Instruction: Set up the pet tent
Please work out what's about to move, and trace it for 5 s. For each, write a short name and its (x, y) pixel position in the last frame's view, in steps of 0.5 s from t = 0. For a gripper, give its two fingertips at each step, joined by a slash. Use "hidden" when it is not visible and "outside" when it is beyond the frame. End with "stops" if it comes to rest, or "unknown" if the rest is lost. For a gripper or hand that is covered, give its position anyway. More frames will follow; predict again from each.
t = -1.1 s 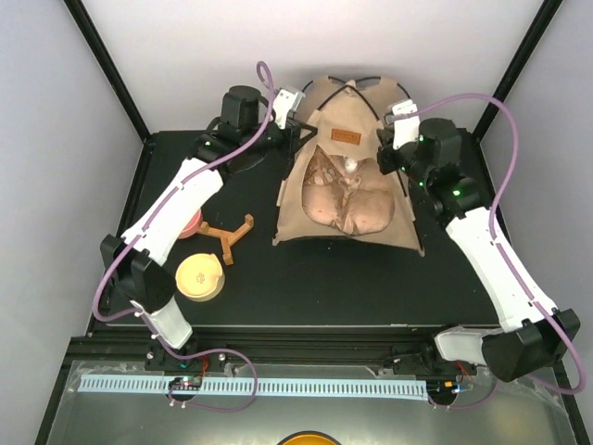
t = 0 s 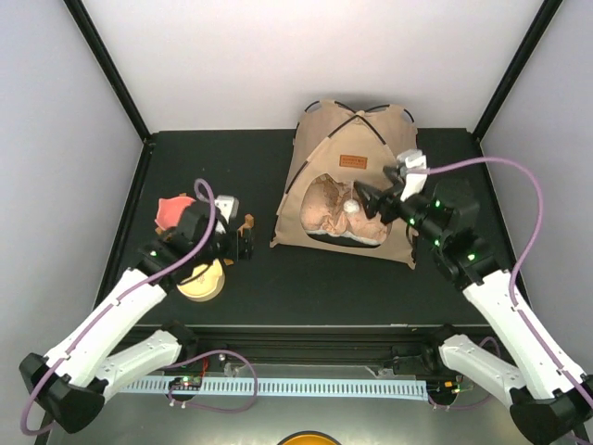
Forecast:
yellow pet bowl: (200, 277) (200, 277) (200, 281) (201, 277) (205, 248) (224, 235) stops
left gripper: (250, 232)/(248, 257) (235, 261)/(233, 282) (227, 271)/(220, 288) (225, 262)/(216, 280) (231, 235)/(222, 253) (250, 228)/(240, 248) (251, 226)/(241, 244) (253, 222)/(243, 241) (265, 218)/(260, 239) (258, 220)/(254, 247) (230, 222)/(232, 251)
right gripper: (385, 168)/(355, 183) (372, 193)/(349, 209) (370, 192)/(347, 209) (370, 192)/(347, 210) (371, 192)/(348, 211) (375, 195)/(352, 216) (375, 196)/(351, 217) (375, 198)/(352, 219) (380, 204)/(355, 222) (400, 210)/(376, 219) (428, 194)/(408, 210)

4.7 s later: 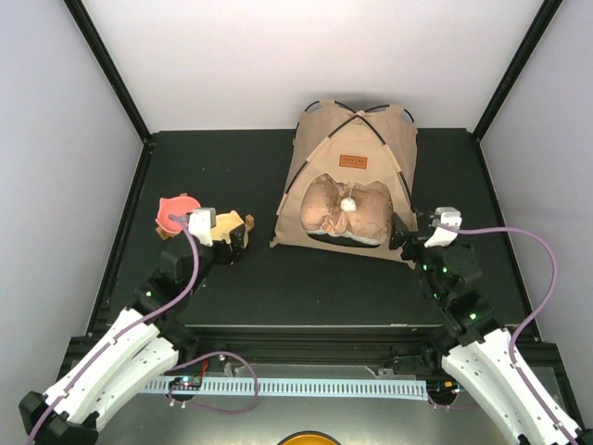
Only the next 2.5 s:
beige fabric pet tent: (347, 184) (345, 184) (332, 188) (327, 189) stops
left gripper: (244, 227)/(238, 256) (223, 219)/(228, 248) (226, 215)/(229, 245) (224, 212)/(230, 240) (201, 215)/(225, 231) (177, 217)/(219, 222)
right gripper: (414, 211)/(394, 214) (436, 185)/(416, 204) (437, 191)/(415, 188) (434, 202)/(407, 196) (445, 207)/(409, 198) (456, 213)/(411, 200)

